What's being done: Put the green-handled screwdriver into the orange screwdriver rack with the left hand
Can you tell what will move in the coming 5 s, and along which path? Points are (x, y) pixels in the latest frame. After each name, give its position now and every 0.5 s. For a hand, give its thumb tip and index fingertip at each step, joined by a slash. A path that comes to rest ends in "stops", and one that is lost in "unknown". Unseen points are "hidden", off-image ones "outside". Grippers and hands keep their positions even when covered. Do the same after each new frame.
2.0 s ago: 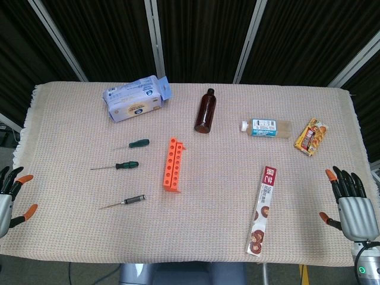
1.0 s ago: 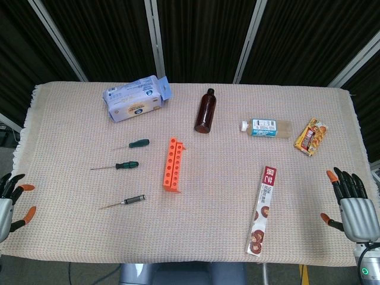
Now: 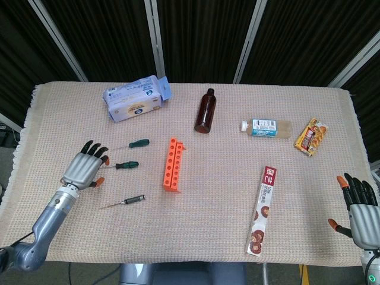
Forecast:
green and black screwdriver: (119, 166) (119, 166) (119, 166) (119, 166) (122, 161) (134, 153) (152, 154) (161, 154) (165, 156) (167, 163) (166, 170)
left robot hand: (103, 178)/(107, 164) (128, 168)/(133, 155) (133, 166)/(137, 157) (133, 167)/(137, 159) (132, 164)/(137, 154) (136, 153)/(138, 142) (149, 153)/(151, 140) (158, 153)/(160, 140) (163, 155)/(165, 143) (164, 164)/(167, 152) (163, 172)/(166, 161)
right robot hand: (330, 220)/(338, 176) (333, 222)/(344, 179) (335, 223)/(346, 180) (336, 224)/(348, 181) (337, 224)/(349, 181) (336, 223)/(348, 181) (337, 224)/(350, 181) (339, 224)/(353, 182) stops

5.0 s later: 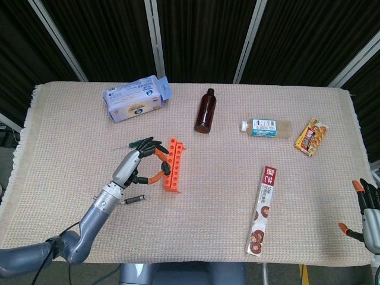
left robot hand: (163, 172)/(166, 161) (164, 176)/(166, 166) (164, 176)/(166, 166) (150, 165)/(154, 144) (126, 150)/(133, 150) (118, 150)/(120, 144) (132, 147)/(136, 138) (139, 146)/(143, 138) (139, 146)/(143, 138) (140, 146)/(144, 139) (143, 141)/(145, 131)

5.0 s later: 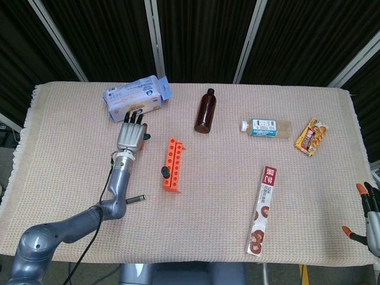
small green-handled screwdriver: (137, 138) (138, 122) (151, 128) (169, 136) (171, 136) (168, 137) (168, 140) (169, 145) (169, 149) stops
left robot hand: (143, 141)/(145, 131) (138, 125)/(138, 115) (148, 127)/(148, 116) (165, 134)/(166, 124) (167, 135)/(168, 125) (165, 136)/(167, 126) (164, 139)/(167, 129) (166, 144)/(168, 134) (166, 150)/(169, 140) (165, 153)/(168, 144) (163, 154)/(164, 133)

